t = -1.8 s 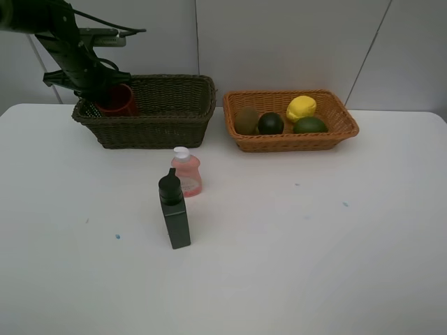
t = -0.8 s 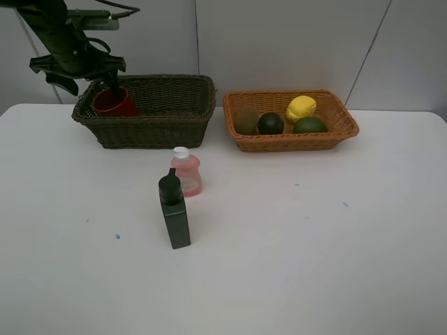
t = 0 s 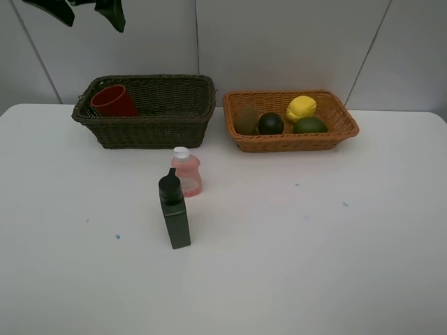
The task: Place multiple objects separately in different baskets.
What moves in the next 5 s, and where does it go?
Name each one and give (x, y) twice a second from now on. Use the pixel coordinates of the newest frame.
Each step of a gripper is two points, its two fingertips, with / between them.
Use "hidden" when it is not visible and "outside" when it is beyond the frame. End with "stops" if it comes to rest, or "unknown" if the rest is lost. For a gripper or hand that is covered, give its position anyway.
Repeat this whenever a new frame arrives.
dark green pump bottle: (175, 210) (175, 210) (175, 210) (175, 210) (175, 210) (175, 210) (175, 210) (175, 210) (175, 209) (171, 211) (147, 129)
robot gripper: (71, 27)/(122, 32) (117, 72)/(172, 76) (148, 118)/(211, 108) (142, 175)/(204, 168) (142, 210)/(201, 201) (147, 217)/(201, 202) (152, 218)/(198, 204) (161, 217)/(193, 209) (165, 217)/(191, 211) (159, 220)/(187, 214) (133, 139)/(168, 135)

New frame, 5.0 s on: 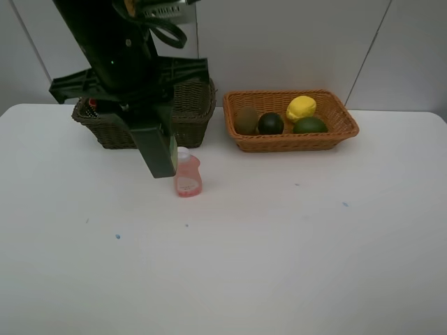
dark green pump bottle: (147, 129) (117, 18) (124, 27) (144, 64) (142, 96) (143, 97) (144, 98) (144, 99) (147, 100) (152, 98) (156, 97)
robot gripper: (133, 139)/(168, 135) (98, 15)/(135, 15) (108, 26)/(139, 27) (136, 70)/(157, 69) (134, 98)/(152, 96) (135, 99)/(153, 98) (135, 100)/(153, 98) (136, 103)/(155, 101) (134, 104)/(157, 102) (130, 102)/(161, 101) (126, 101)/(164, 100)

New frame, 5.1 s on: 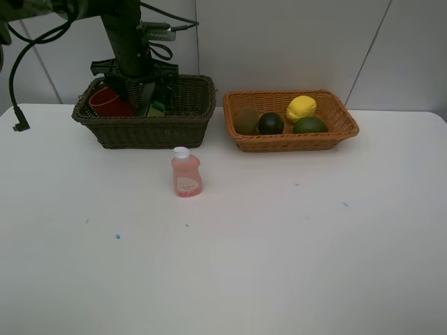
robot gripper: (126, 100)/(165, 100) (129, 84)/(169, 84) (132, 67)/(174, 68) (156, 93)/(183, 85) (187, 133)/(193, 113) (189, 154)/(192, 129) (183, 170)/(187, 142) (180, 182)/(185, 153) (184, 191)/(189, 163) (186, 189)/(188, 171) (176, 188)/(179, 174)

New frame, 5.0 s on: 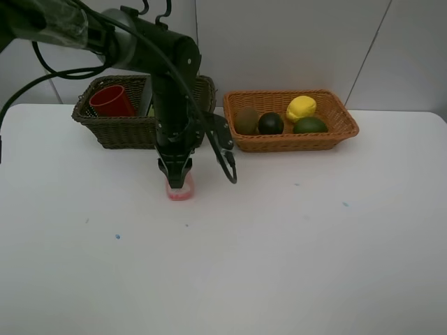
pink bottle with white cap: (179, 177) (175, 137) (172, 54) (175, 73) (177, 92) (179, 107) (178, 105) (183, 106) stops
robot gripper: (176, 188)/(179, 174) (172, 151)/(177, 138) (175, 64)/(176, 50) (173, 81)/(179, 73) (171, 98)/(182, 96) (170, 111)/(185, 114) (169, 110)/(185, 113) (163, 107)/(191, 114) (160, 106)/(194, 115) (152, 81)/(189, 93) (142, 52)/(182, 66)

